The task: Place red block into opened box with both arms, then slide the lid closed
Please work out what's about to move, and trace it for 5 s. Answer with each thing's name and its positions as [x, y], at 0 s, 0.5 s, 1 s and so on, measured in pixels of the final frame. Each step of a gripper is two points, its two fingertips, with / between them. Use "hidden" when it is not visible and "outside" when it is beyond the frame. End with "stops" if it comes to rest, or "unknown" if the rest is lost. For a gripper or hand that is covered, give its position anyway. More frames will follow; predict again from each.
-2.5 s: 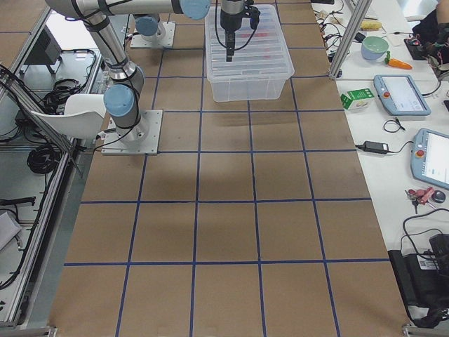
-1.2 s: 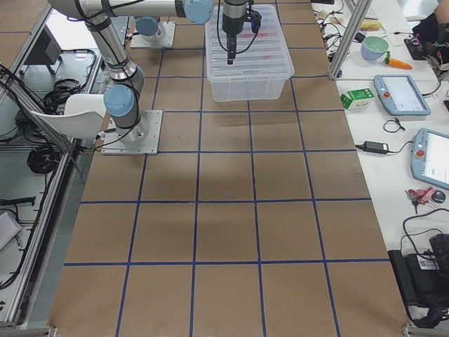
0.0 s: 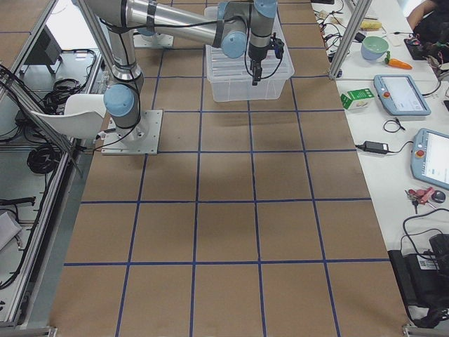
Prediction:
clear plastic box lid: [246, 41] [246, 41] [246, 41] [247, 43] [249, 50] [250, 56] [251, 60] [252, 63] stops
robot's left gripper: outside outside outside outside [247, 8]/[243, 11] [249, 11]/[245, 15] [251, 13]/[246, 17] [250, 15]/[248, 17] [256, 2]/[254, 3] outside outside/[252, 1]
robot's right gripper: [252, 70]/[254, 84] [256, 73]/[258, 87] [256, 75]/[258, 89] [257, 79]/[260, 93] [260, 89]/[262, 103] [261, 96]/[264, 111] [262, 103]/[265, 118] [262, 105]/[265, 120] [262, 103]/[265, 118] [250, 84]/[253, 99] [237, 71]/[238, 86]

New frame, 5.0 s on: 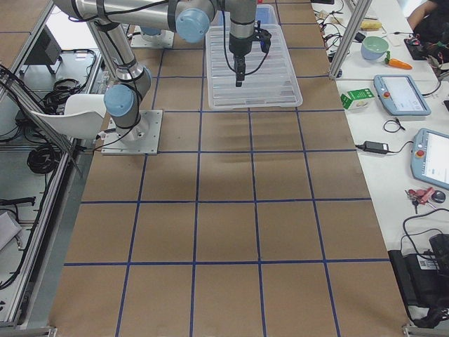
robot's left gripper: outside [246, 16]/[246, 18] [244, 24]/[244, 26] [246, 18]/[246, 23] outside/[251, 4] outside outside outside outside outside outside
robot's right gripper: [237, 71]/[239, 86] [234, 73]/[235, 88] [234, 74]/[235, 90] [233, 75]/[235, 90] [235, 77]/[237, 92] [246, 90]/[249, 106] [253, 104]/[257, 120] [254, 110]/[258, 126] [252, 112]/[256, 128] [250, 110]/[254, 125] [250, 103]/[253, 118]

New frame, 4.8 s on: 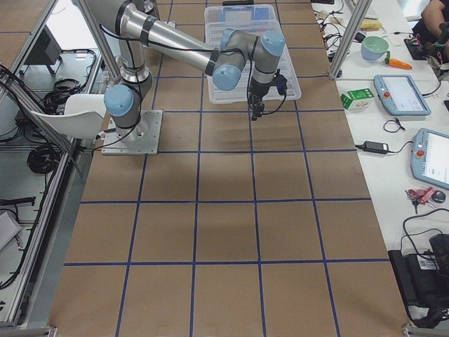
clear plastic box lid: [250, 60] [249, 52] [247, 45] [246, 43] stops
robot's right gripper: [250, 105]/[254, 121] [250, 96]/[253, 111] [249, 87]/[251, 101] [248, 83]/[249, 96] [251, 77]/[252, 91] [246, 56]/[247, 71] [237, 48]/[238, 62] stops

